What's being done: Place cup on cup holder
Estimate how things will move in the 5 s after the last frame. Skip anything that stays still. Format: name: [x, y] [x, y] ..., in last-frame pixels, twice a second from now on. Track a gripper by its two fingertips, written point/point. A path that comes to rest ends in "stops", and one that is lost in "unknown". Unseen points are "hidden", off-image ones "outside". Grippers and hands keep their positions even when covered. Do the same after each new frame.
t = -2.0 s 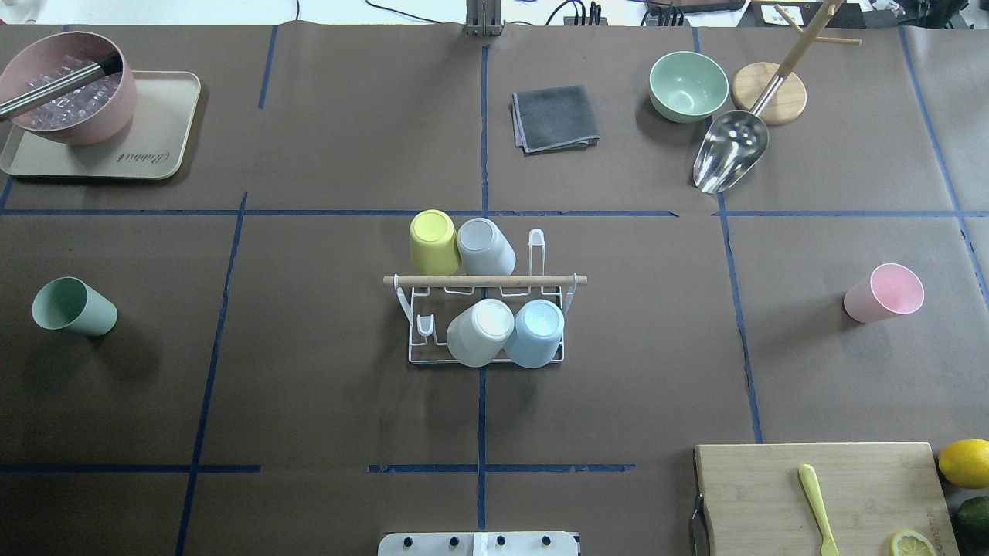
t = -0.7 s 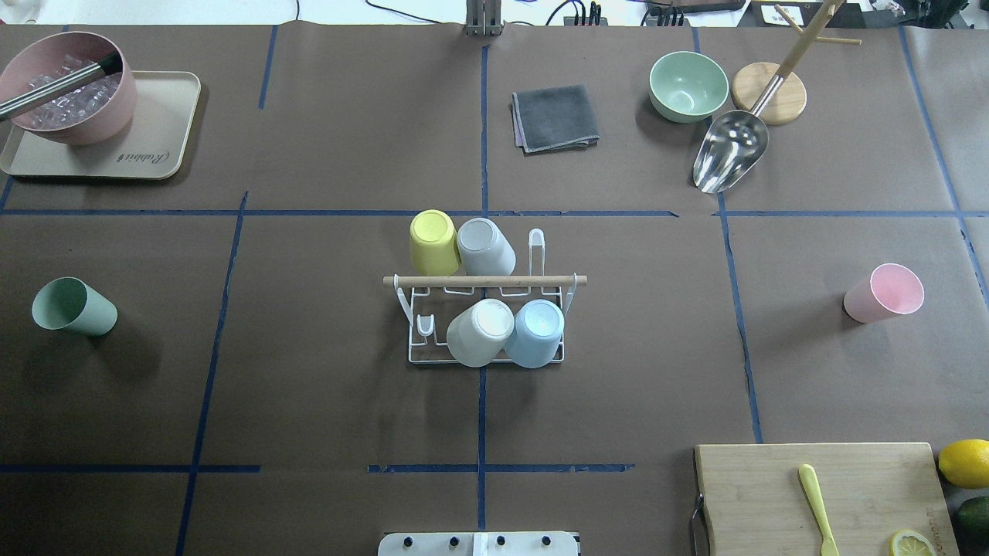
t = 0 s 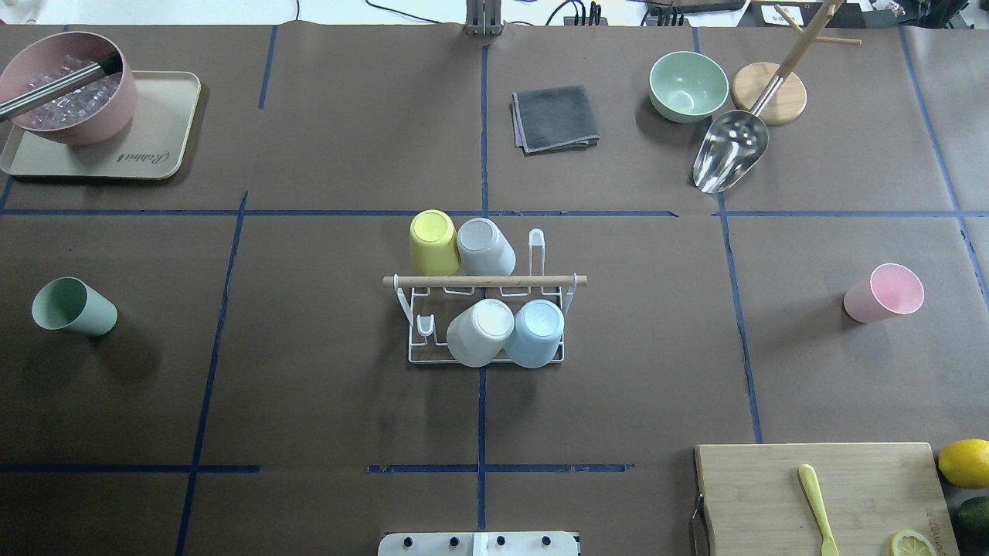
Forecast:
robot's left gripper: outside outside outside outside/[27, 175] [39, 192]/[87, 220] [80, 232]/[126, 259] [67, 245]/[114, 271] [64, 253]/[111, 280] [75, 269]/[121, 295] [67, 277]/[114, 302] [58, 295]/[107, 320]
robot's right gripper: outside outside outside outside [964, 213]/outside [913, 206]/[953, 175] [858, 195]/[902, 159] [852, 247]/[897, 208] [841, 283]/[878, 242] [838, 296]/[869, 252] [840, 299]/[867, 252]

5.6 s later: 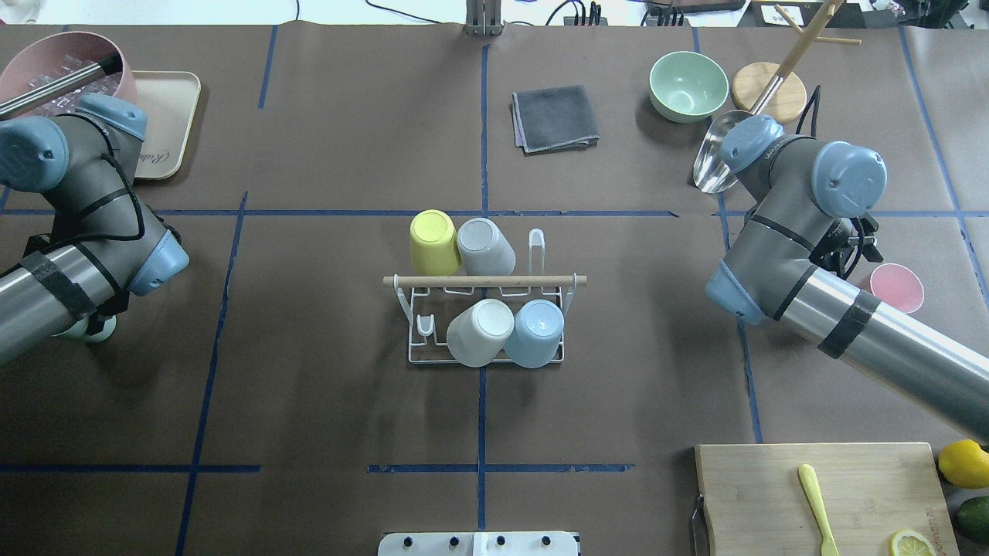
green cup: [74, 314] [70, 313] [68, 311] [115, 256] [163, 201] [223, 159] [297, 131] [339, 106] [372, 137] [389, 206] [399, 264]
pink cup: [884, 293] [885, 293] [889, 292] [890, 293] [892, 293] [893, 294] [893, 295] [892, 295] [835, 243] [748, 200] [668, 167]
robot's left gripper: [41, 305]/[91, 332] [37, 309]/[85, 334] [41, 312]/[76, 331] [42, 270]/[77, 291] [111, 203]/[140, 229] [213, 149]/[233, 180] [292, 119]/[305, 157] [337, 96]/[350, 140] [376, 116]/[388, 172] [408, 180]/[426, 241] [402, 243]/[428, 297]
robot's right gripper: [849, 308]/[873, 263] [857, 309]/[881, 263] [869, 310]/[890, 263] [878, 312]/[895, 265] [884, 315]/[901, 268] [888, 318]/[905, 271] [889, 321]/[906, 276] [889, 321]/[903, 285] [830, 273]/[843, 239] [742, 225]/[756, 196] [658, 195]/[671, 164]

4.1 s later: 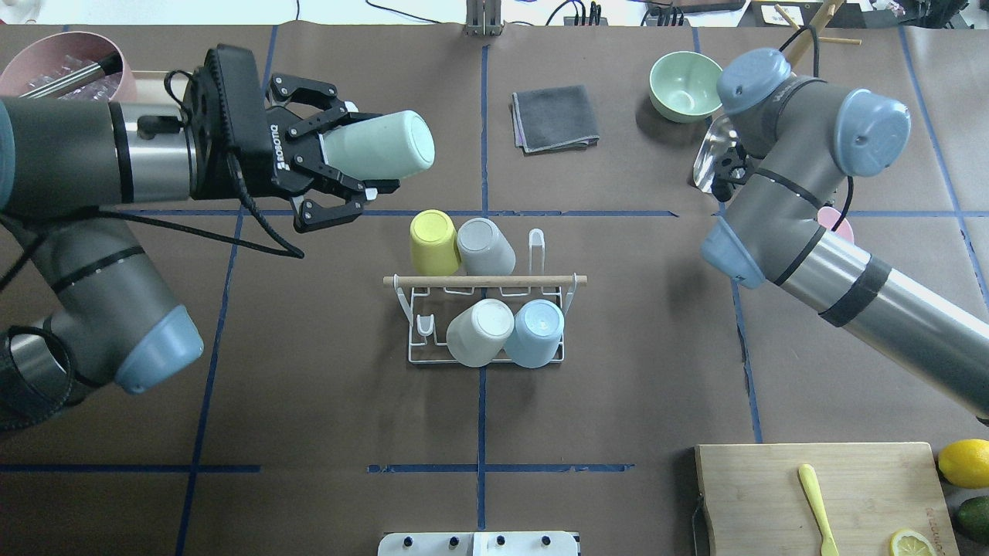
green cup: [379, 147] [392, 220] [399, 271] [409, 286] [418, 297] [418, 306] [409, 308] [407, 317] [410, 332] [413, 343] [413, 343]
pink cup: [822, 230] [731, 193] [655, 163] [597, 160] [559, 180] [543, 204] [537, 212] [533, 218] [530, 228] stops
robot's left gripper: [386, 129]/[398, 186] [406, 192]/[426, 253] [402, 248]/[429, 300] [409, 261]/[437, 308] [420, 274]/[447, 319] [418, 283]/[444, 326] [407, 284]/[433, 326] [395, 276]/[431, 334] [392, 270]/[430, 329] [373, 226]/[416, 286] [357, 163]/[407, 223]
robot's right gripper: [813, 260]/[826, 226] [726, 219]/[741, 190] [646, 192]/[658, 160] [597, 180]/[609, 142] [534, 216]/[550, 173] [520, 236]/[539, 194] [516, 243]/[537, 202] [514, 241]/[536, 202] [507, 255]/[529, 215] stops

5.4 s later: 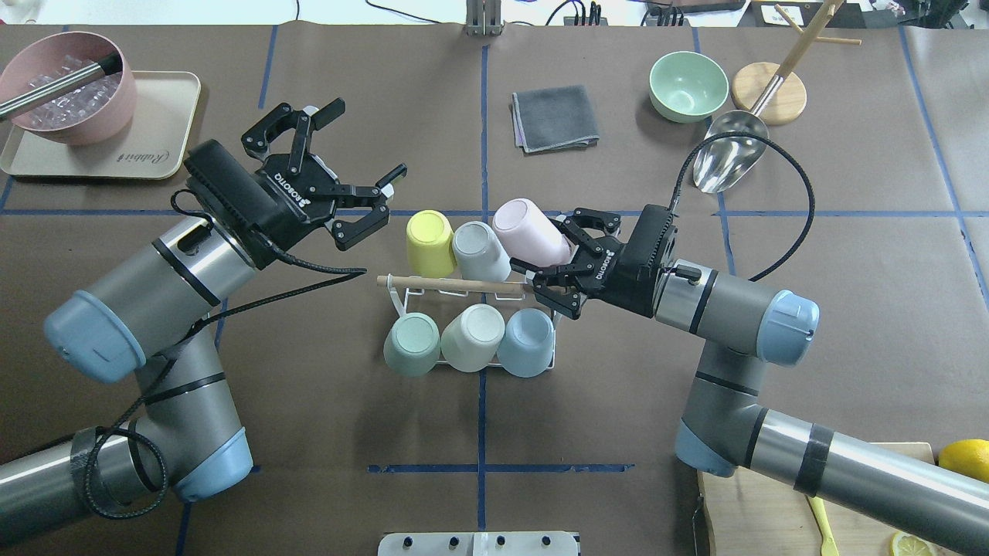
pink cup: [532, 235] [534, 245] [536, 255] stops
robot's left gripper: [348, 108]/[404, 168] [300, 32]/[358, 92] [210, 27]/[264, 78] [86, 60]/[148, 92] outside/[31, 147] outside outside outside outside outside outside
robot's right gripper: [511, 262]/[533, 223] [512, 265]/[542, 214] [528, 223]/[561, 176] [650, 203]/[684, 169] [854, 163]/[896, 154] outside outside outside outside outside outside

